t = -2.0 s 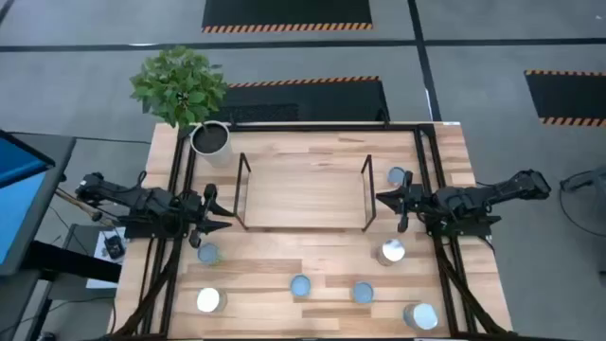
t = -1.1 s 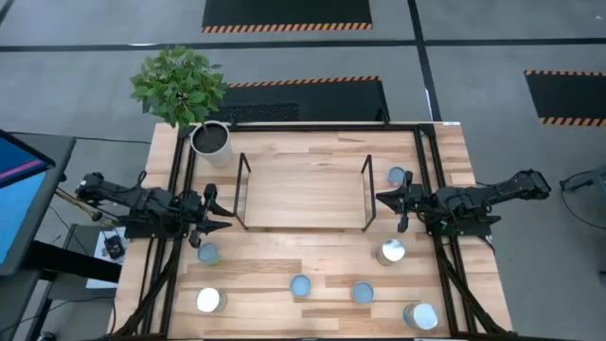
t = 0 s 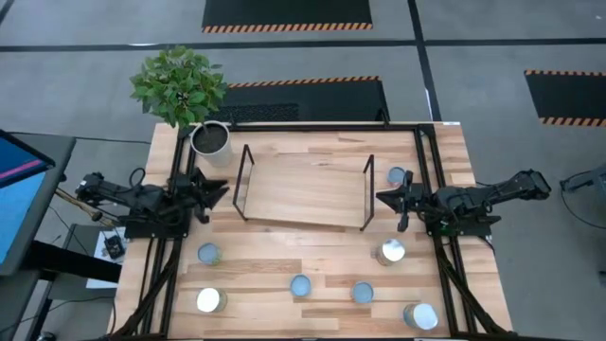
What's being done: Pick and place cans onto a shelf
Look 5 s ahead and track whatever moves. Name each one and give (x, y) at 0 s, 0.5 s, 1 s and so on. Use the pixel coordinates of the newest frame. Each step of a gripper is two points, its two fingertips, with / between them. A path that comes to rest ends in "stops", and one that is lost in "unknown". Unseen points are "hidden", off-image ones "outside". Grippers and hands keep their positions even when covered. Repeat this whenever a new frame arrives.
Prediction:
robot's left gripper: (228, 180)/(229, 186) (207, 154)/(210, 159) (216, 180)/(219, 184) (229, 192)/(233, 197) (239, 201)/(243, 206) (241, 207)/(244, 212) (226, 198)/(230, 204) (213, 228)/(217, 233) (212, 241)/(216, 247) stops
robot's right gripper: (375, 197)/(376, 193) (379, 197)/(379, 195) (401, 180)/(400, 177) (404, 150)/(405, 147) (405, 151)/(406, 148) (404, 153)/(405, 150) (404, 151)/(405, 148) (419, 223)/(419, 223) (398, 248)/(402, 241) (392, 245)/(399, 233) (390, 249)/(391, 248)

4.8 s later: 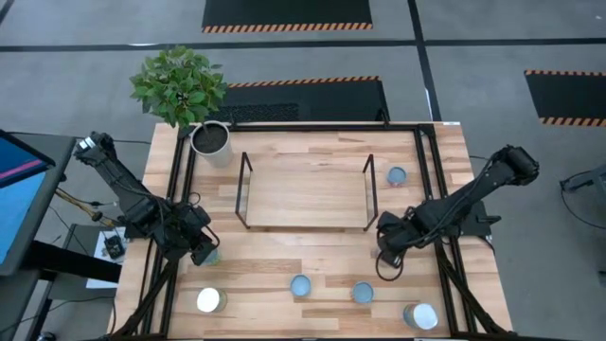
silver-topped can with brown label: (390, 252) (371, 260) (328, 231) (320, 220) (313, 208) (306, 197) (306, 197) (304, 197) (299, 194) (289, 192) (277, 189)
robot's left gripper: (213, 241)/(216, 247) (213, 241)/(216, 246) (215, 238)/(218, 244) (218, 234)/(221, 240) stops
robot's right gripper: (391, 249)/(396, 241) (382, 252)/(382, 252) (340, 221)/(341, 221) (301, 195)/(301, 195) (307, 189)/(307, 188) (308, 187)/(310, 184) (322, 184)/(324, 180) (313, 200)/(314, 196) (311, 198)/(312, 195) (298, 195)/(300, 192) (292, 192)/(294, 188)

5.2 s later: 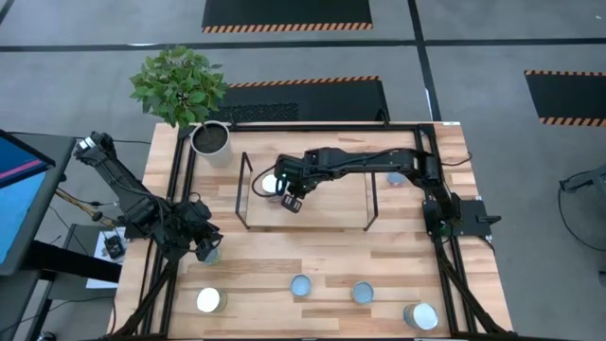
silver-topped can with brown label: (273, 188) (272, 188) (269, 188) (263, 188) (262, 188) (260, 187) (261, 187) (261, 184) stops
robot's left gripper: (220, 230)/(223, 236) (220, 229)/(223, 235) (220, 229)/(223, 235) (220, 229)/(223, 235) (220, 228)/(223, 235) (220, 228)/(223, 235) (221, 229)/(223, 235) (221, 229)/(224, 236) (221, 229)/(224, 235) (220, 230)/(223, 237) (209, 273)/(210, 278)
robot's right gripper: (291, 191)/(293, 188) (283, 184)/(285, 181) (279, 184)/(280, 181) (275, 189)/(277, 185) (271, 201)/(272, 197) (263, 204)/(264, 201) (259, 217)/(260, 214) (260, 206)/(261, 202) (262, 195)/(263, 192) (271, 195)/(272, 191) (302, 205)/(304, 202)

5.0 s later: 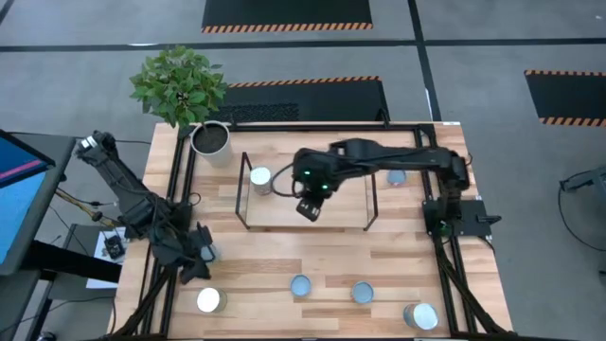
silver-topped can with pale green label: (211, 300) (211, 300) (212, 300) (216, 305) (234, 289) (266, 228) (262, 212) stops
robot's left gripper: (209, 273)/(210, 278) (196, 292)/(197, 294) (204, 289)/(205, 291) (209, 295)/(209, 295) (229, 274)/(229, 274) (261, 216)/(261, 216) (262, 202)/(262, 202) (262, 198)/(262, 198) (262, 198)/(262, 198) (262, 198)/(262, 198) (262, 190)/(262, 192)
robot's right gripper: (302, 205)/(304, 202) (326, 206)/(329, 202) (327, 207)/(330, 203) (332, 204)/(335, 201) (342, 205)/(345, 201) (351, 202)/(354, 198) (355, 214)/(358, 210) stops

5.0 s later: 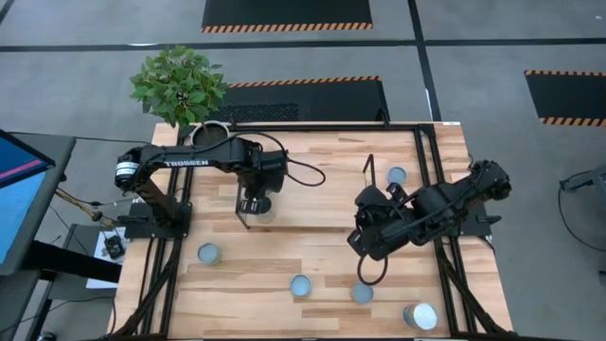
small green can with blue top: (209, 254) (209, 254) (209, 254) (209, 254) (209, 258) (241, 263) (294, 217) (317, 187) (322, 188) stops
robot's left gripper: (262, 190)/(262, 192) (250, 217)/(249, 220) (211, 247)/(212, 250) (202, 244)/(205, 250) (201, 249)/(204, 255) (231, 263)/(231, 263) (288, 203)/(288, 203) (311, 174)/(311, 174) (314, 179)/(314, 180) (313, 175)/(313, 181) (294, 196)/(294, 203)

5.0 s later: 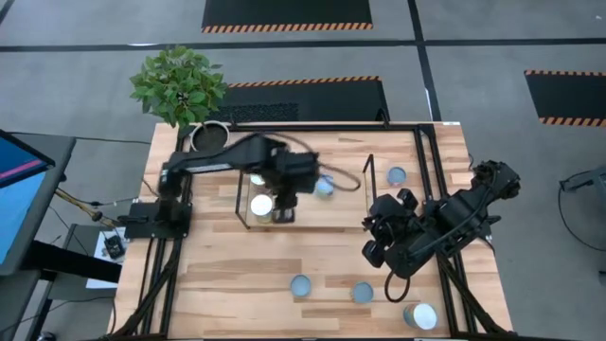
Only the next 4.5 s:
robot's left gripper: (294, 196)/(294, 203) (243, 202)/(244, 209) (241, 215)/(243, 222) stops
robot's right gripper: (363, 223)/(366, 219) (359, 177)/(362, 173) (404, 149)/(408, 147) (408, 165)/(412, 165) (410, 171)/(413, 168) (400, 181)/(402, 178) (403, 172)/(406, 171) stops

